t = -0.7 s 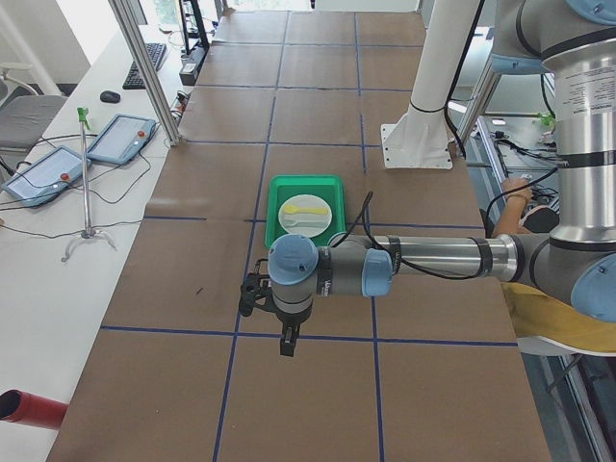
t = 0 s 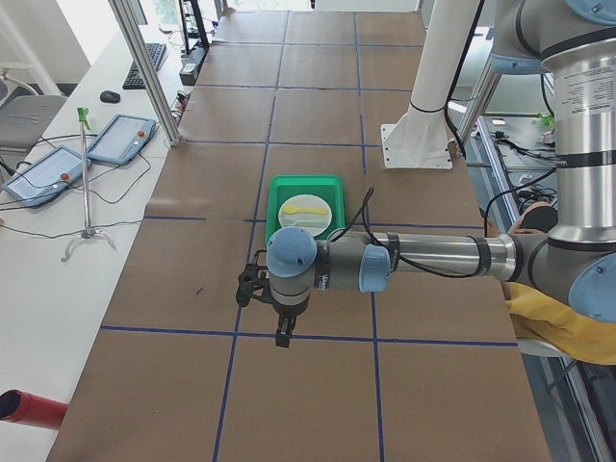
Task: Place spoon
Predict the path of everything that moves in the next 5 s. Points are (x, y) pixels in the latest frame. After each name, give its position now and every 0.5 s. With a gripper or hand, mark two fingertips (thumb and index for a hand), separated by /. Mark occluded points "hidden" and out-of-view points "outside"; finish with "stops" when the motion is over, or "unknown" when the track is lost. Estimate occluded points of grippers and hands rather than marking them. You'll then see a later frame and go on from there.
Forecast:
black robot gripper: (282, 346)/(283, 341) (269, 314)/(270, 309) (274, 275)/(276, 271) (283, 236)/(284, 232) (292, 197)/(293, 193) (296, 205)/(297, 201) (300, 211)/(300, 207) (305, 213)/(305, 209) stops
human hand on the right: outside outside outside outside (580, 219)/(567, 216) (578, 219)/(564, 218) (576, 220)/(562, 220) (577, 222)/(564, 223) (568, 222)/(555, 224) (557, 221)/(545, 224) (541, 228)/(531, 233)

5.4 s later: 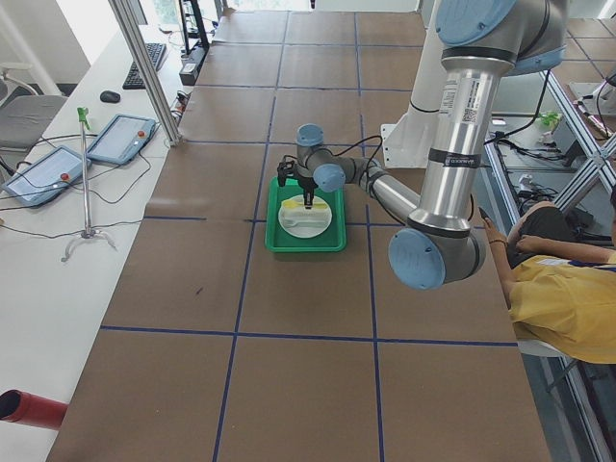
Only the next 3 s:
yellow plastic spoon: (305, 205) (305, 199) (305, 194) stops
black robot gripper: (308, 209)/(308, 206) (309, 202)/(309, 199) (310, 195)/(310, 192) (302, 216)/(303, 212) (280, 272)/(284, 268) (259, 328)/(265, 324) (281, 353)/(286, 348)
human hand on the right: (525, 239)/(516, 245) (540, 230)/(530, 237) (555, 222)/(544, 228) (564, 218)/(552, 223) outside outside outside

